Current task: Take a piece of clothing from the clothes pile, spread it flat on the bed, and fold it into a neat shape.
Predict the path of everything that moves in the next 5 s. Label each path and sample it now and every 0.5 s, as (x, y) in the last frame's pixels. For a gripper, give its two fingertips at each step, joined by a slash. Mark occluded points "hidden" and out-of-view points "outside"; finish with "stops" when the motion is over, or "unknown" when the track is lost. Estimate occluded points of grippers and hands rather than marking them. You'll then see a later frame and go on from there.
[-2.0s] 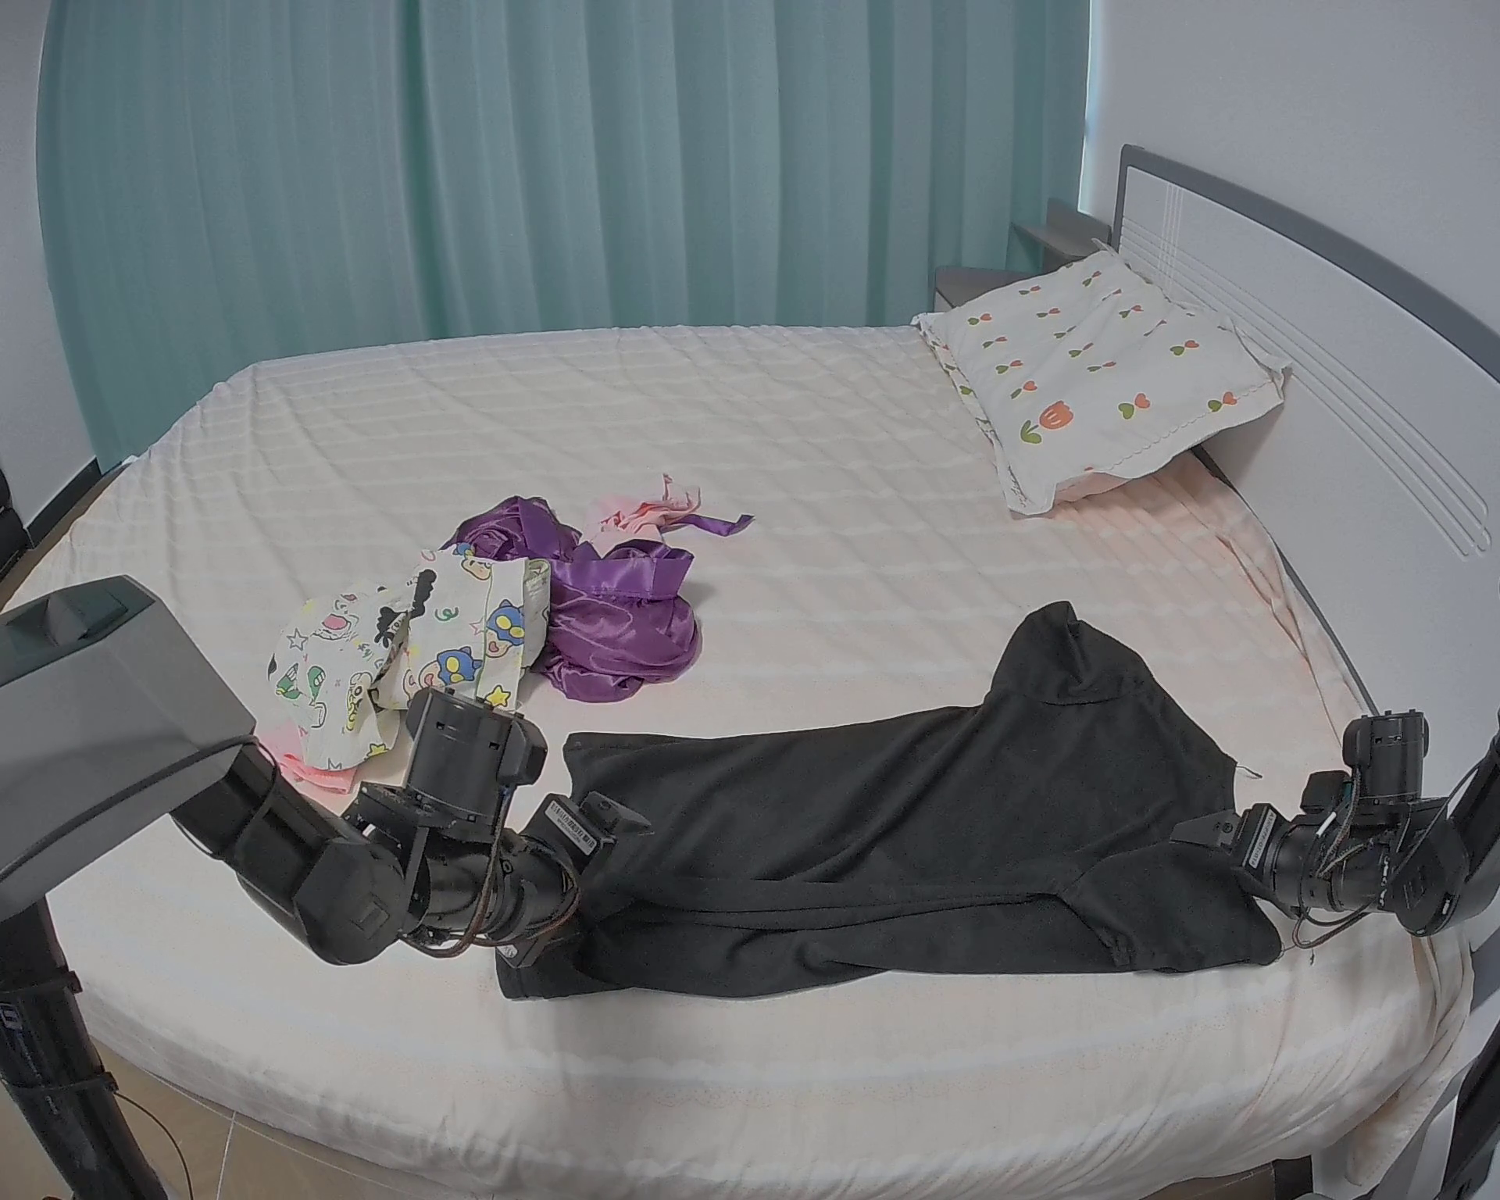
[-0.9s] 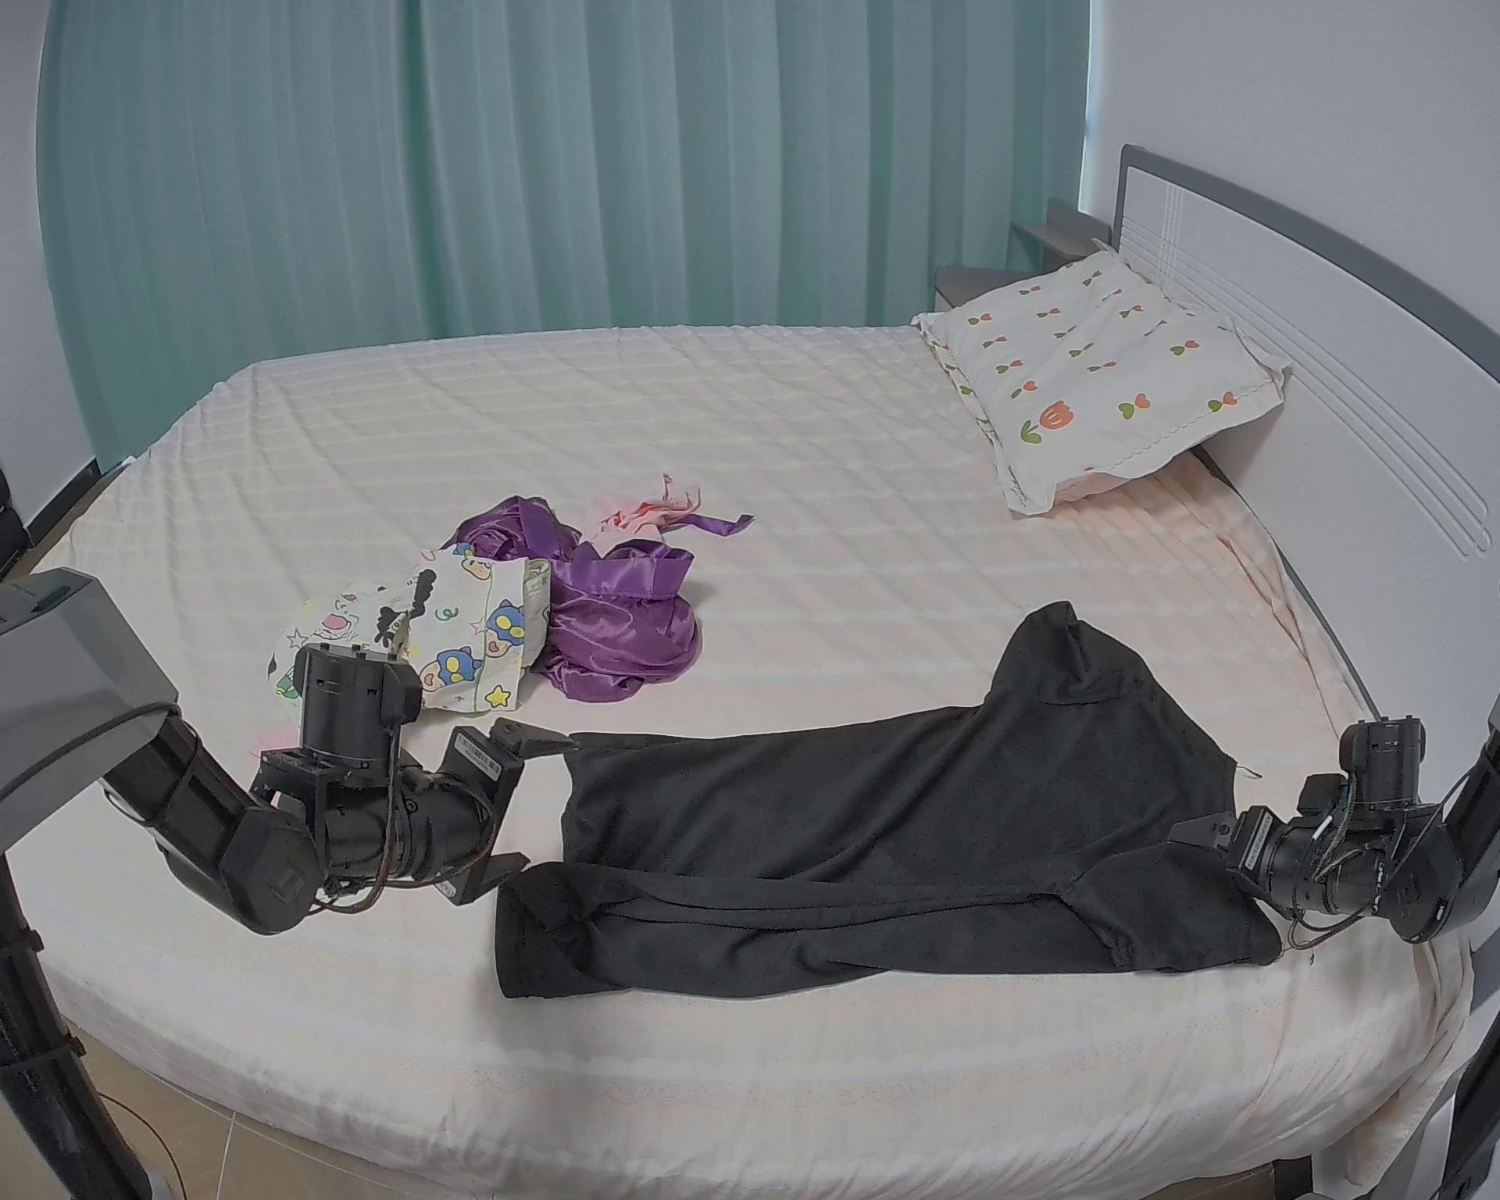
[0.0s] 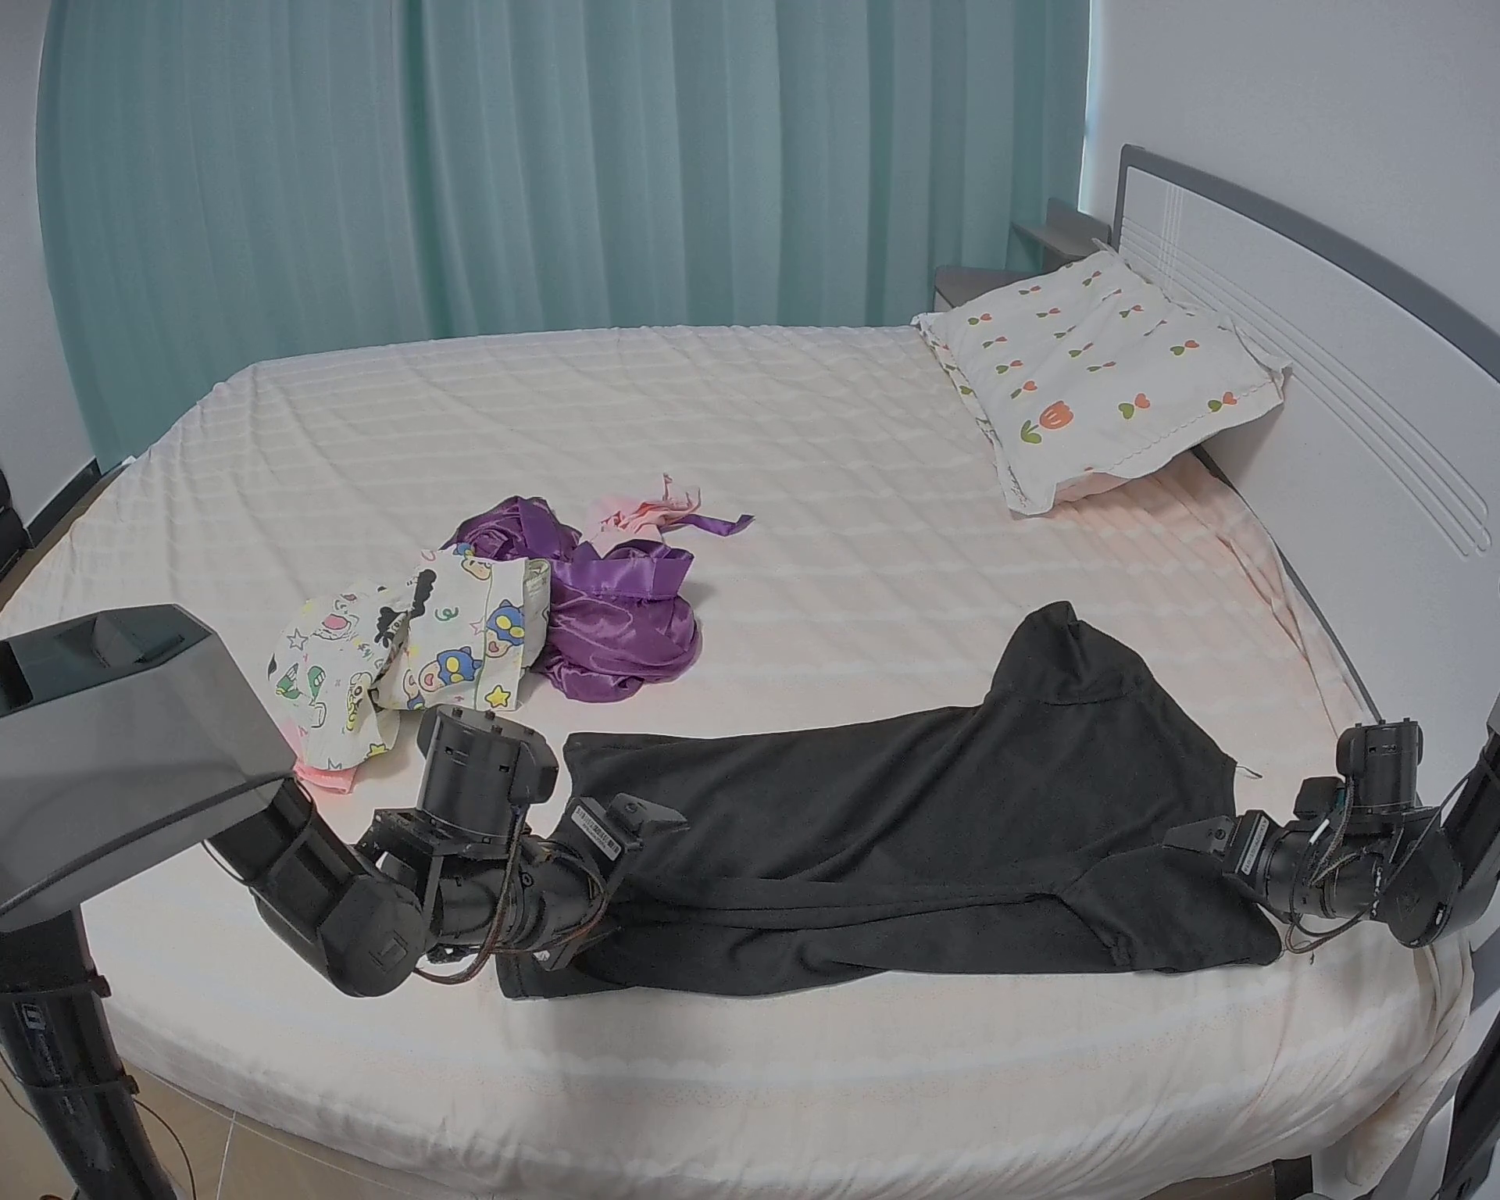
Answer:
robot's left gripper: (616, 921)/(681, 824) (595, 855)/(643, 753) (557, 840)/(598, 737) (526, 873)/(596, 790) (512, 838)/(606, 791) (510, 840)/(601, 810) (542, 827)/(548, 824) (519, 827)/(525, 824) (515, 819)/(521, 815) (510, 818)/(516, 814) (497, 821)/(503, 817)
robot's right gripper: (1170, 836)/(1230, 882) (1170, 837)/(1229, 883) (1169, 838)/(1229, 883) (1170, 834)/(1230, 880) (1171, 835)/(1231, 881) (1171, 835)/(1230, 881) (1173, 801)/(1231, 848) (1155, 784)/(1211, 810) (1154, 801)/(1206, 828) (1193, 830)/(1199, 834) (1228, 813)/(1230, 815)

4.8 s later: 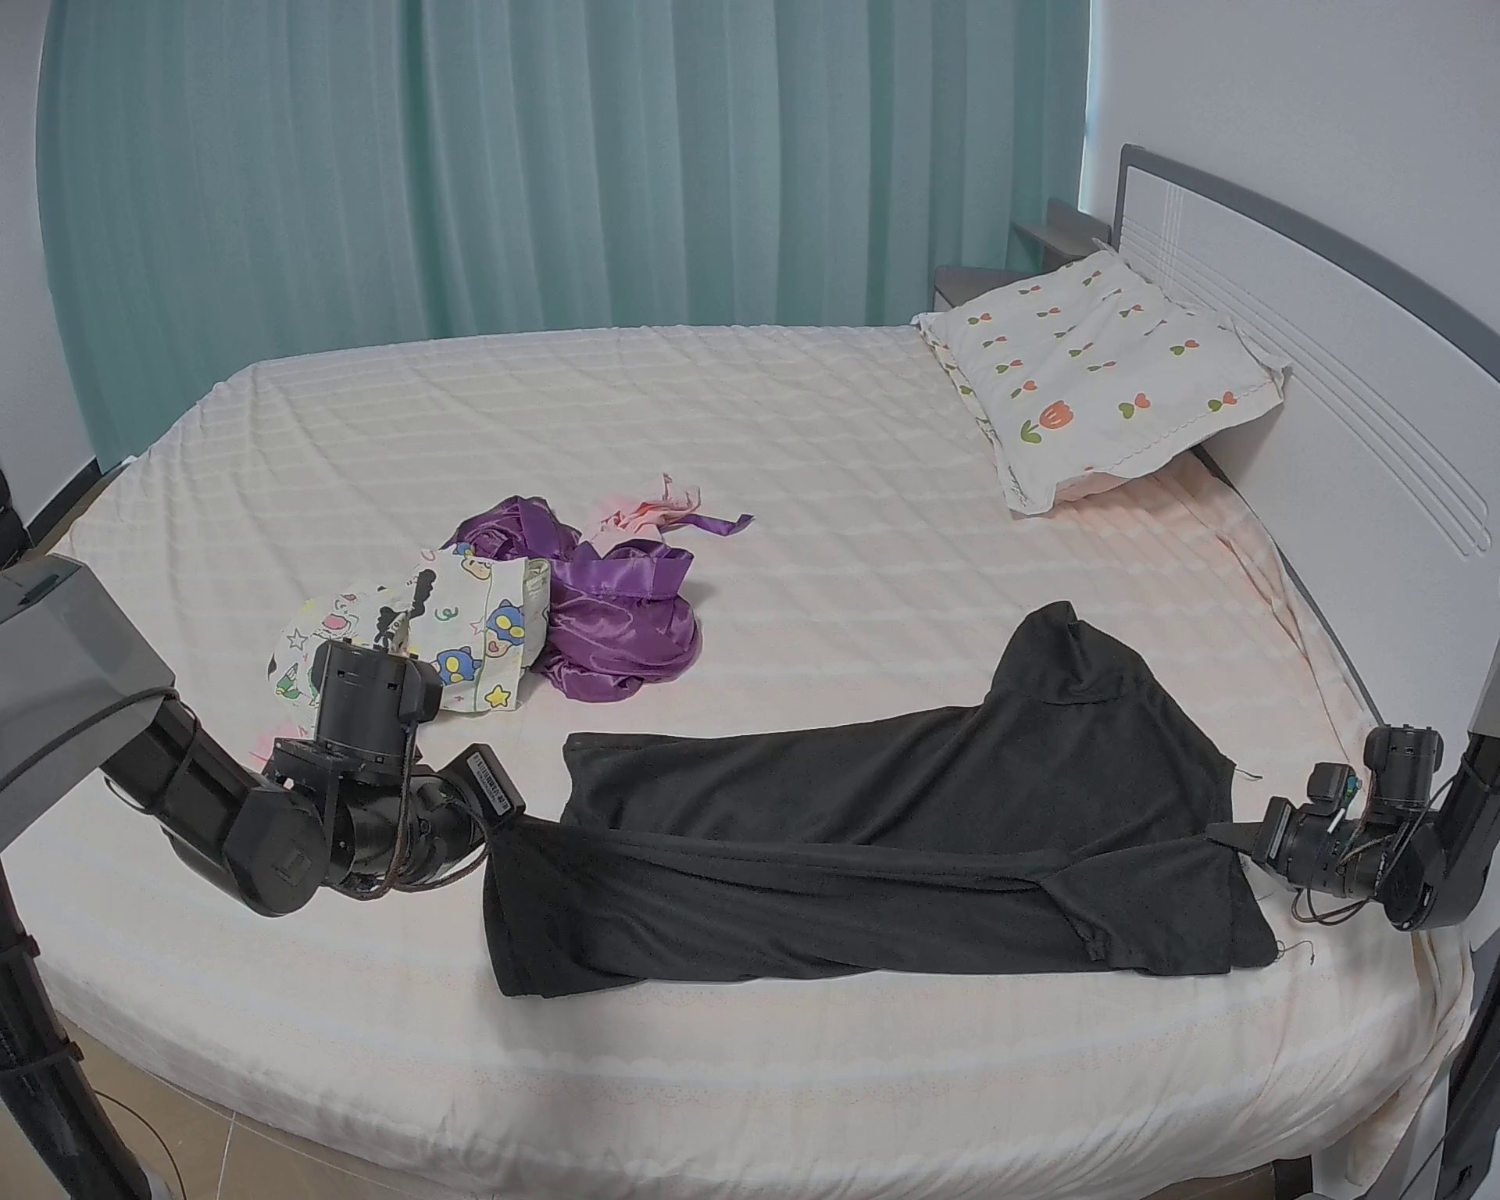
robot's left gripper: (507, 814)/(512, 810) (487, 846)/(493, 841) (486, 930)/(492, 926) (463, 985)/(469, 980) (472, 981)/(478, 977) (489, 1040)/(496, 1037) (490, 997)/(497, 993) (496, 949)/(503, 944) (530, 920)/(537, 916) (536, 915)/(542, 910) (541, 912)/(553, 903)
robot's right gripper: (1210, 830)/(1212, 831) (1263, 784)/(1265, 786) (1311, 787)/(1312, 789) (1320, 795)/(1321, 797) (1315, 779)/(1316, 781) (1307, 819)/(1308, 821) (1307, 795)/(1308, 797) (1278, 780)/(1280, 781) (1251, 772)/(1253, 774) (1224, 776)/(1226, 778) (1213, 789)/(1216, 791)

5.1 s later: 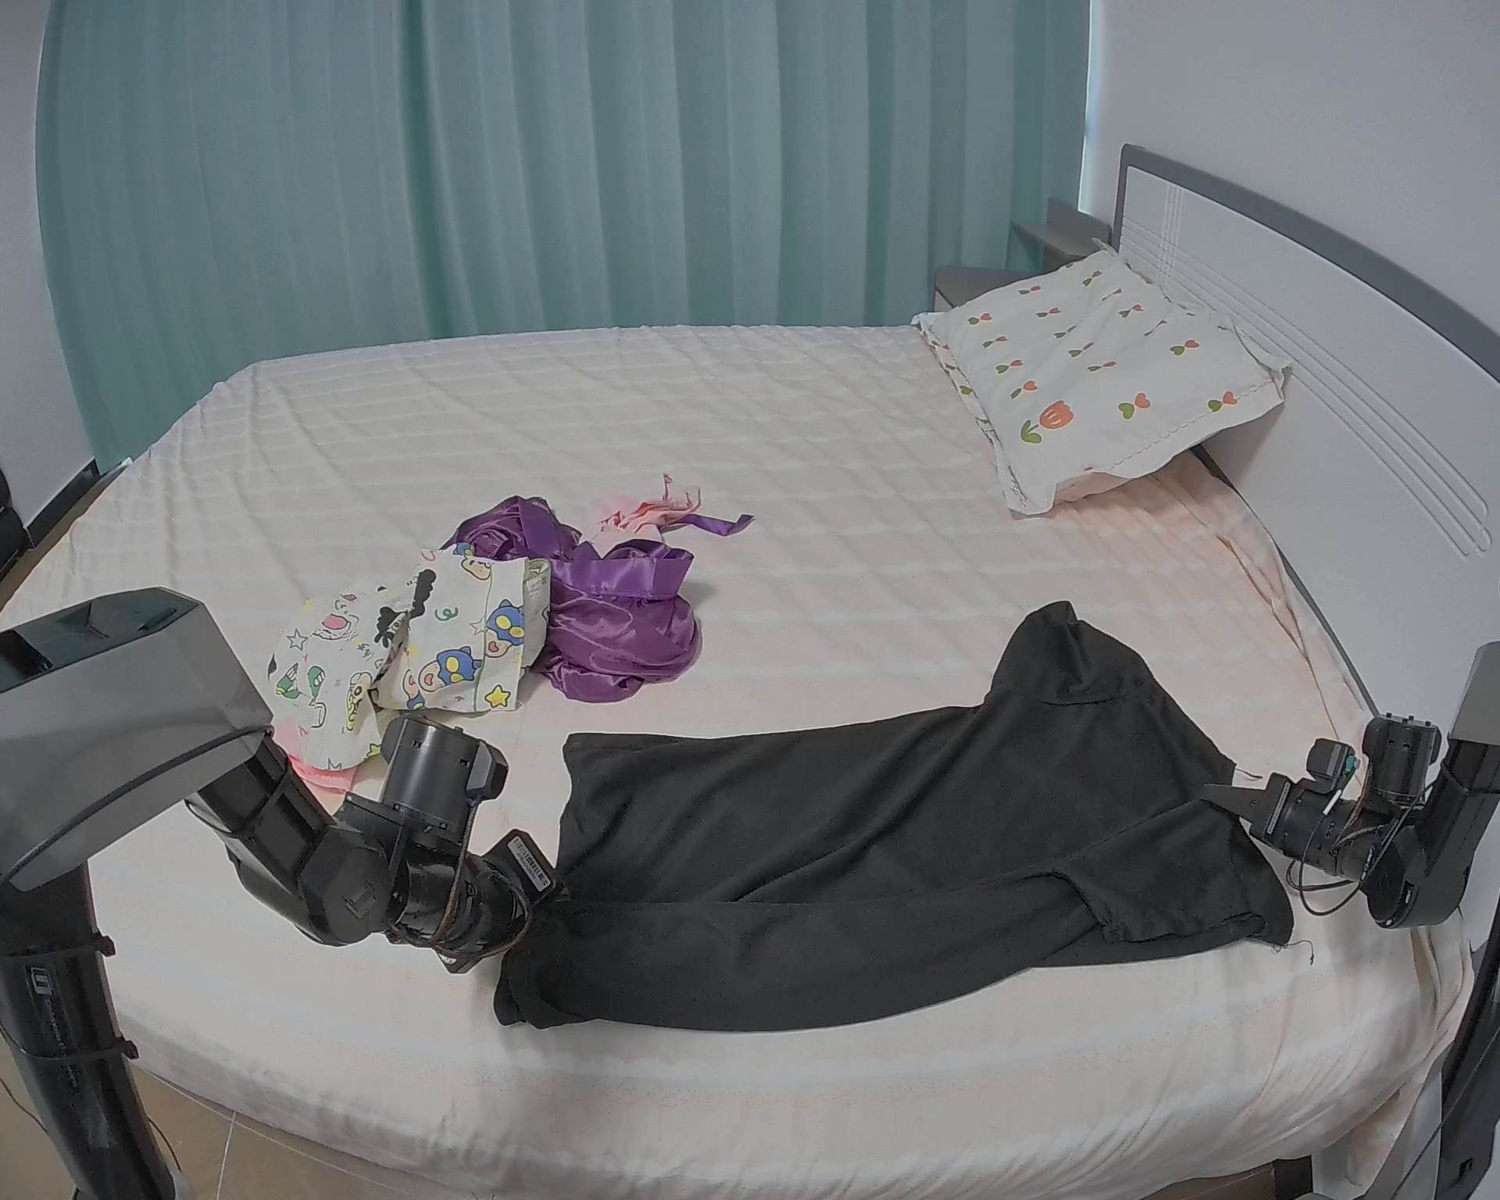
black T-shirt: (916, 848) (915, 848) (914, 849) (900, 853) (853, 862) (853, 865) (853, 865) (849, 864) (843, 862) stops
robot's left gripper: (529, 925)/(563, 896) (477, 927)/(558, 852) (443, 900)/(502, 796) (458, 911)/(509, 799) (456, 905)/(504, 792) (433, 828)/(491, 728) (460, 791)/(538, 724) (494, 783)/(541, 744) (475, 745)/(479, 742) stops
robot's right gripper: (1209, 789)/(1218, 795) (1215, 755)/(1253, 786) (1214, 778)/(1249, 815) (1179, 786)/(1220, 816) (1171, 798)/(1213, 827) (1166, 806)/(1209, 835) (1166, 811)/(1209, 840) (1172, 806)/(1215, 837) (1173, 809)/(1216, 840) (1159, 752)/(1202, 782) (1098, 658)/(1148, 692)

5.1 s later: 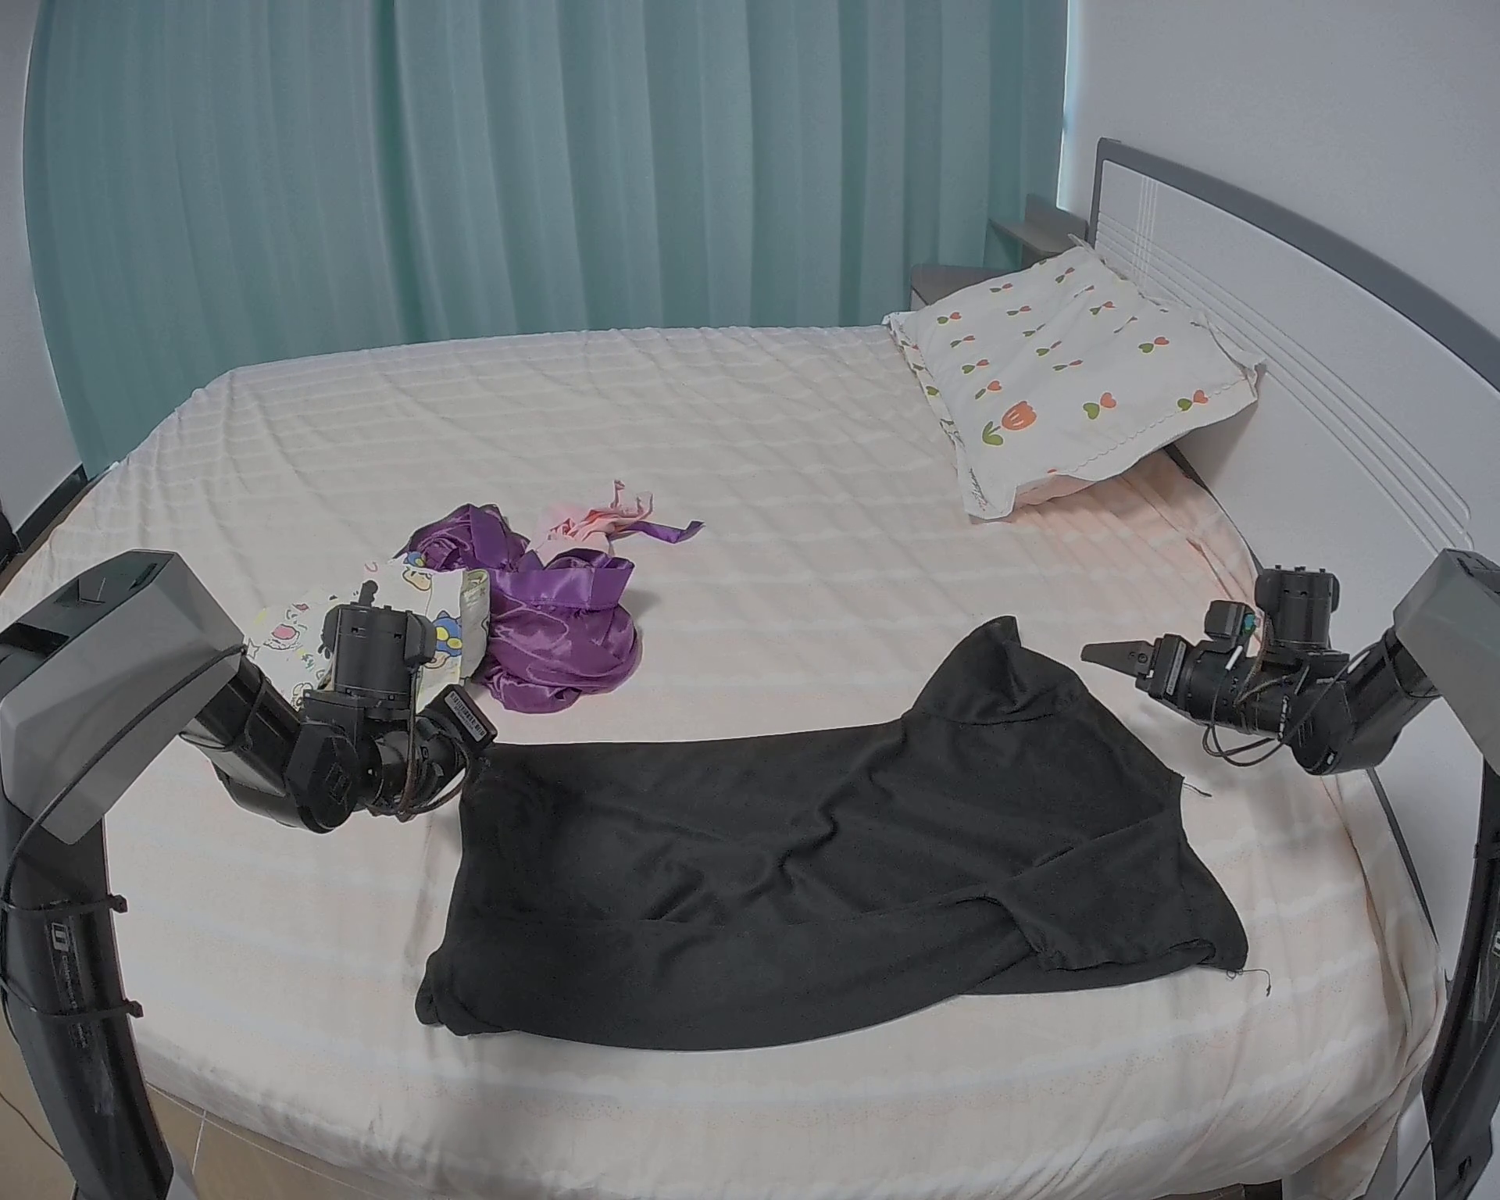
black T-shirt: (837, 860) (835, 857) (832, 854) (827, 841) (820, 825) (814, 825) (811, 825) (825, 847) (842, 873) (856, 890) (858, 891)
robot's left gripper: (471, 750)/(475, 746) (477, 744)/(480, 739) (471, 736)/(475, 731) (445, 708)/(449, 703) (418, 683)/(422, 678) (405, 697)/(409, 692) (390, 698)/(394, 692) (391, 750)/(395, 745) (399, 833)/(403, 828) (429, 908)/(434, 904) (386, 961)/(474, 895)
robot's right gripper: (1085, 653)/(1137, 683) (1045, 672)/(1104, 689) (1081, 686)/(1084, 688) (1122, 630)/(1125, 633) (1124, 623)/(1128, 626) (1138, 626)/(1142, 628) (1132, 610)/(1135, 612) (1141, 641)/(1145, 643) (1161, 704)/(1164, 705) (1162, 750)/(1165, 751) (1149, 725)/(1207, 752)

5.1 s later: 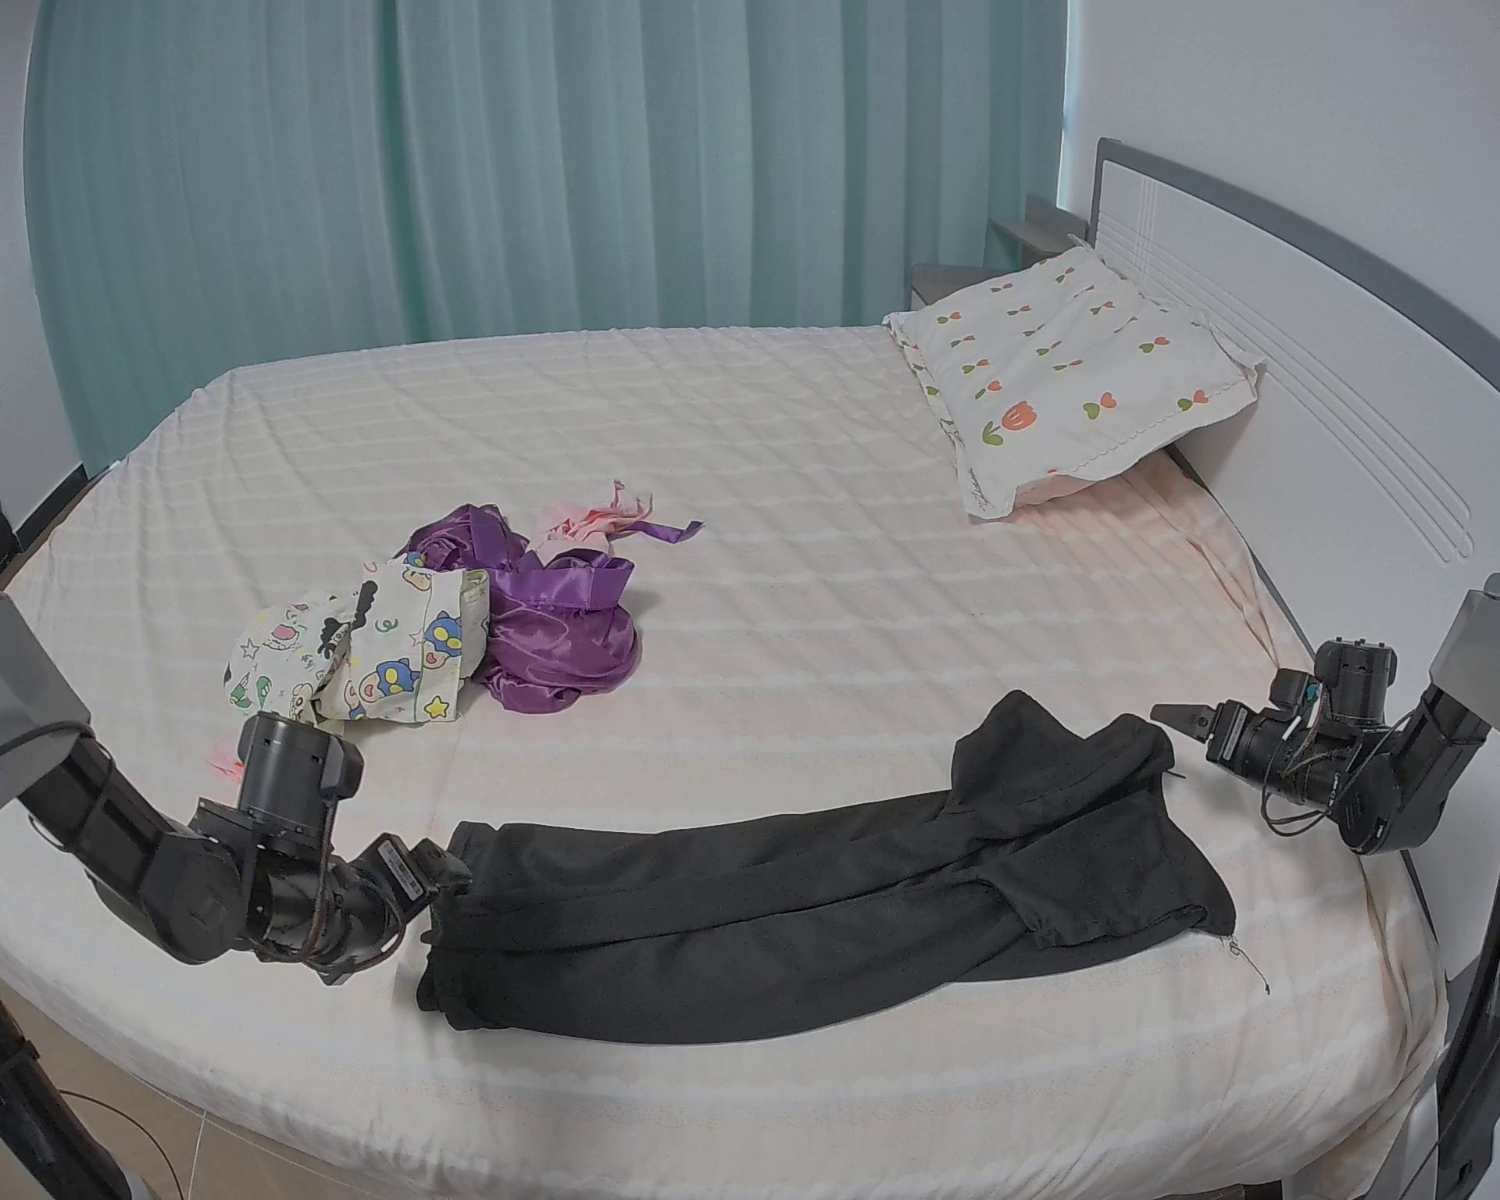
black T-shirt: (858, 891) (858, 893) (858, 895) (858, 895) (858, 895) (854, 867) (853, 856) (853, 855) (861, 863) (876, 874) (888, 882)
robot's left gripper: (382, 951)/(466, 878) (374, 952)/(420, 842) (373, 980)/(413, 870) (390, 1012)/(427, 902) stops
robot's right gripper: (1156, 711)/(1211, 743) (1172, 729)/(1224, 785) (1213, 781)/(1279, 823) (1207, 796)/(1254, 863) (1177, 817)/(1211, 890) (1160, 835)/(1197, 906) (1119, 832)/(1157, 910) (1105, 819)/(1129, 880) (1133, 882)/(1136, 887) (1158, 913)/(1162, 917) (1169, 943)/(1174, 947)

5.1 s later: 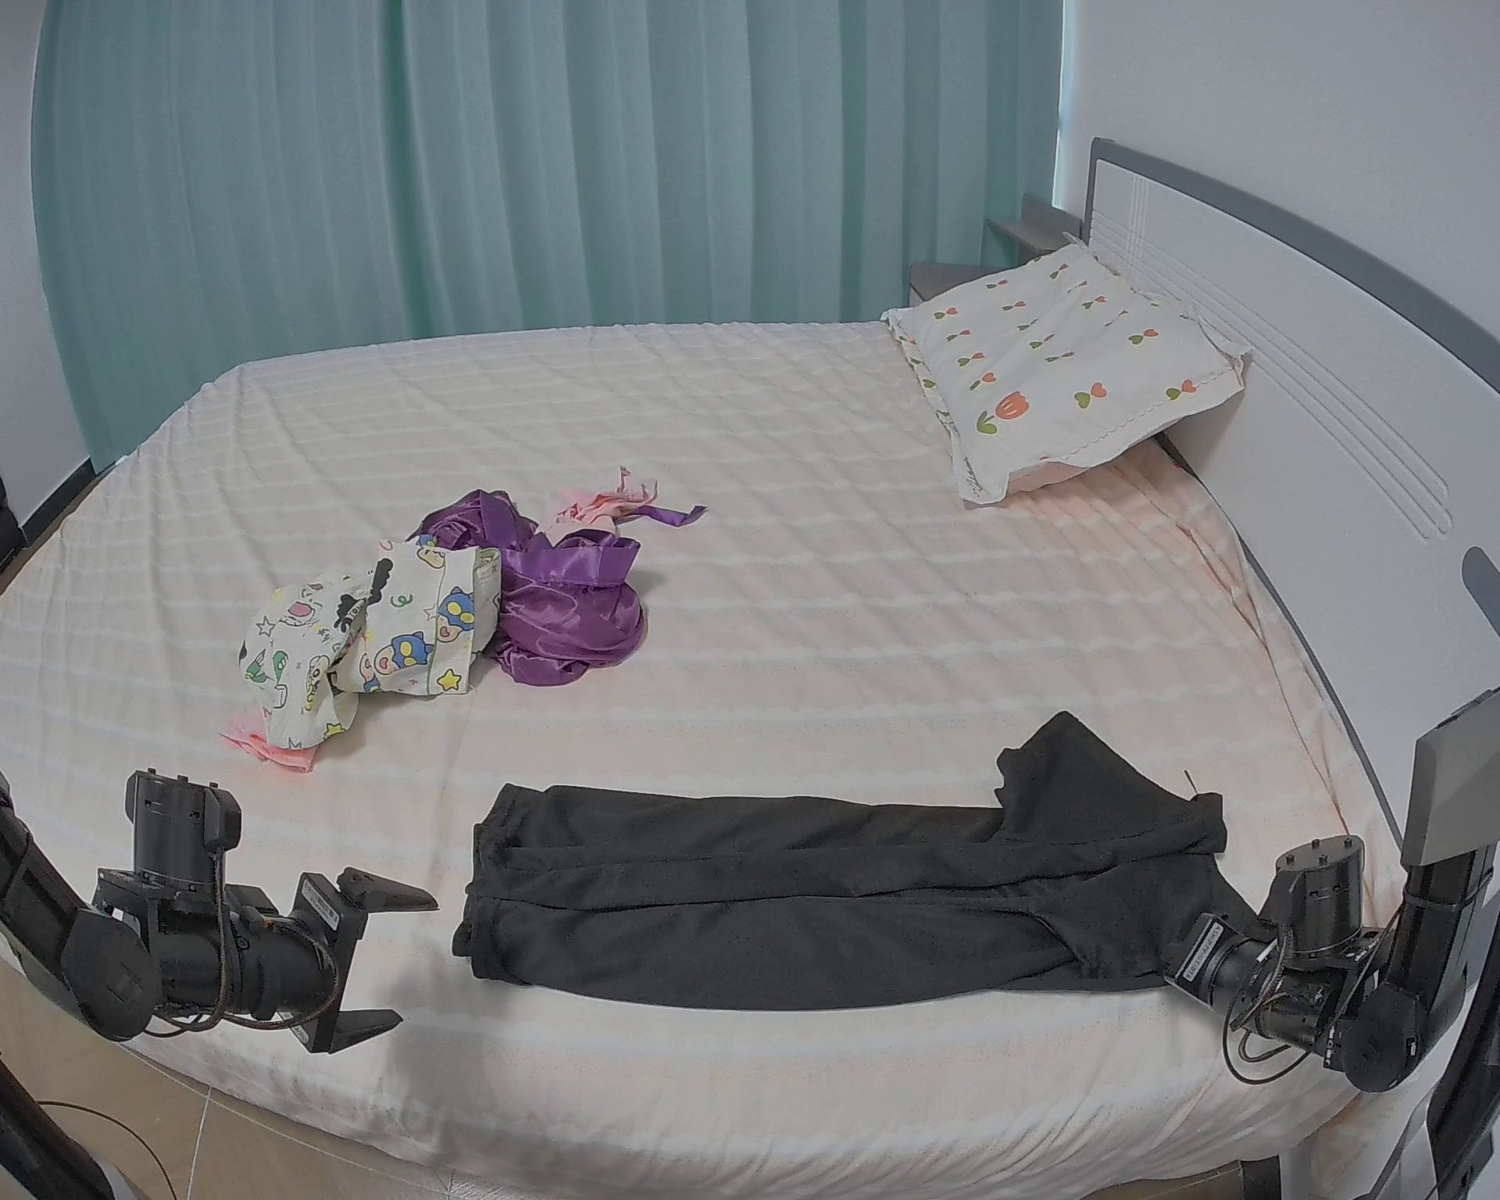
robot's left gripper: (398, 1014)/(433, 903) (397, 1012)/(432, 901) (397, 1004)/(433, 895) (403, 887)/(441, 774) (487, 791)/(564, 715) (517, 806)/(608, 758) (540, 803)/(572, 788) (507, 772)/(511, 769) (476, 786)/(532, 749) (414, 830)/(476, 745) (415, 879)/(465, 779)
robot's right gripper: (1169, 950)/(1174, 953) (1144, 922)/(1216, 966) (1165, 924)/(1244, 957) (1173, 880)/(1243, 925) (1167, 884)/(1235, 930) (1160, 891)/(1228, 936) (1158, 892)/(1227, 937) (1158, 893)/(1227, 938) (1163, 875)/(1229, 924) (1179, 835)/(1246, 880) (1140, 772)/(1204, 812)

